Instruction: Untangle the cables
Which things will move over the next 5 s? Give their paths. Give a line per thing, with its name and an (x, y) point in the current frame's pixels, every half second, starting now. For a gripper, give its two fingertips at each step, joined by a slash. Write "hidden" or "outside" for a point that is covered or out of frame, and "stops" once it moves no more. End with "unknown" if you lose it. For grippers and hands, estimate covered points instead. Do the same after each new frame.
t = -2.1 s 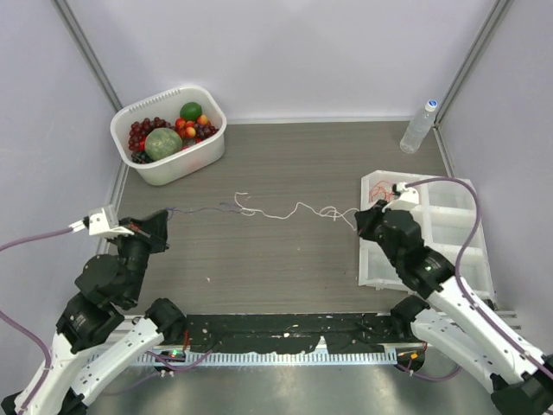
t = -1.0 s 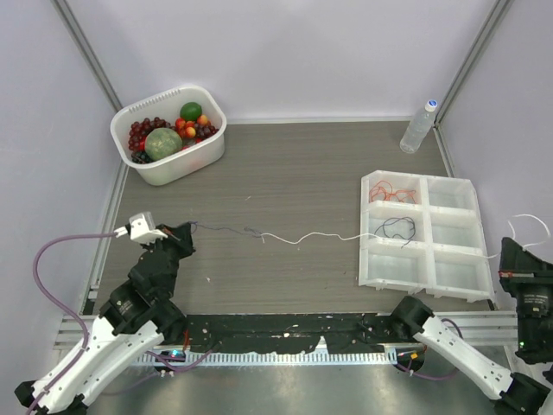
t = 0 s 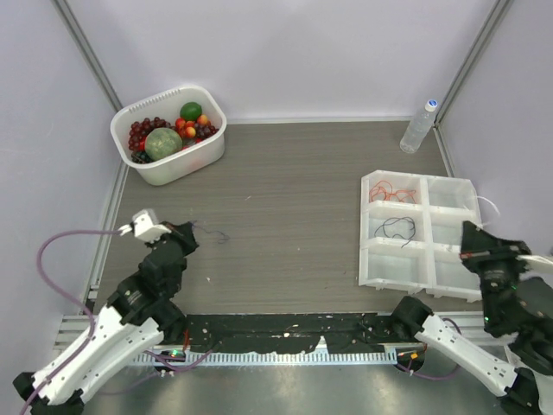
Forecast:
white cable: (465, 232) (426, 215) (428, 206) (362, 237) (413, 237) (427, 240) (427, 245) (427, 249) (398, 263) (389, 268) (393, 268)
thin purple cable: (210, 232) (238, 237) (258, 240) (266, 240) (268, 239) (269, 239) (271, 238) stops
robot's left gripper: (189, 223)/(189, 223) (240, 232)/(240, 232) (261, 241)/(262, 241) (268, 244)/(268, 244) stops
robot's right gripper: (463, 220)/(463, 221) (398, 208)/(399, 208) (429, 197)/(429, 197) (393, 205)/(394, 206) (456, 199)/(457, 200) (470, 176)/(470, 176) (455, 175)/(456, 175) (455, 231)/(456, 231) (392, 252)/(393, 252) (377, 261)/(378, 261) (390, 266)/(391, 267)

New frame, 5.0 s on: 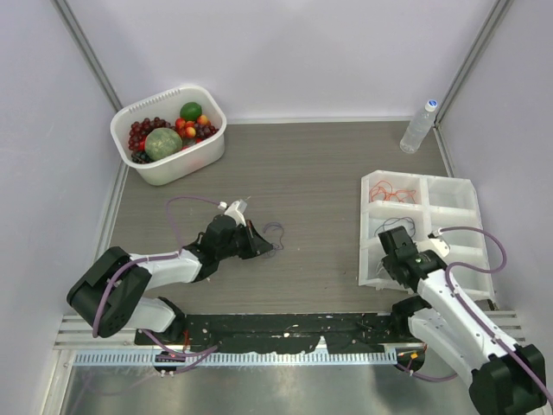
thin purple cable: (274, 238) (276, 239) (279, 240) (284, 241) (284, 242) (293, 242) (360, 231) (390, 231) (388, 229) stops
robot's left gripper: (271, 246)/(271, 246) (271, 246)/(272, 245) (276, 253)/(278, 253) (266, 244)/(280, 243) (247, 241)/(263, 239) stops
robot's right gripper: (391, 266)/(392, 267) (380, 245)/(392, 260) (348, 234)/(360, 242) (300, 251)/(317, 254) (279, 255)/(293, 256) (293, 246)/(293, 246) (359, 232)/(359, 232) (395, 238)/(395, 238) (396, 231)/(396, 231) (394, 222)/(394, 222) (395, 215)/(401, 222)

